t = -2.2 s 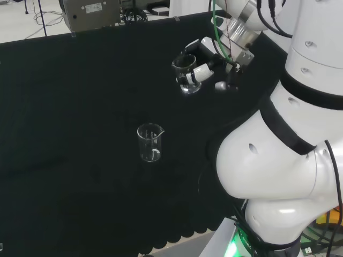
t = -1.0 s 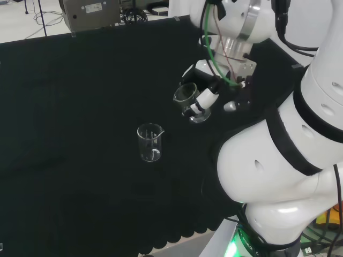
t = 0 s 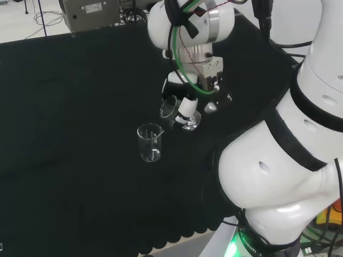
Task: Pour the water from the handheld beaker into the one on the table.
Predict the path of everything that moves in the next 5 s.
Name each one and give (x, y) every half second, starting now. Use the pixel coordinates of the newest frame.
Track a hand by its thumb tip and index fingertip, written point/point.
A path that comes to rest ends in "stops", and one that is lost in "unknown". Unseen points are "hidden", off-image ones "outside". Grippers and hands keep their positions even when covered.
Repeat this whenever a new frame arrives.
clear glass beaker: (180, 114) (178, 116) (176, 118) (176, 118) (176, 118) (174, 118) (167, 119) (170, 120) stops
white and black robot hand: (176, 126)/(165, 100) (175, 128)/(161, 104) (174, 131)/(157, 108) (174, 131)/(157, 108) (175, 132)/(157, 108) (172, 132)/(154, 108) (165, 133)/(146, 110) (168, 134)/(150, 112) (168, 134)/(149, 113) stops

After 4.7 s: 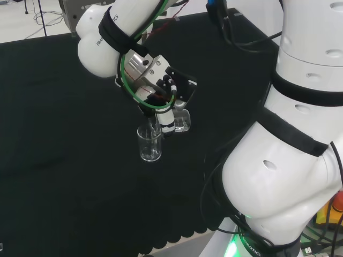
clear glass beaker: (170, 122) (168, 121) (167, 120) (165, 120) (163, 119) (164, 118) (168, 118) (169, 116) (164, 115) (162, 116) (171, 112)
white and black robot hand: (168, 135)/(150, 115) (166, 134)/(147, 115) (164, 134)/(146, 115) (163, 134)/(145, 115) (160, 135)/(143, 116) (161, 135)/(145, 116) (165, 134)/(148, 115) (166, 132)/(150, 113) (161, 132)/(144, 112) (159, 132)/(143, 113) (168, 127)/(150, 107)

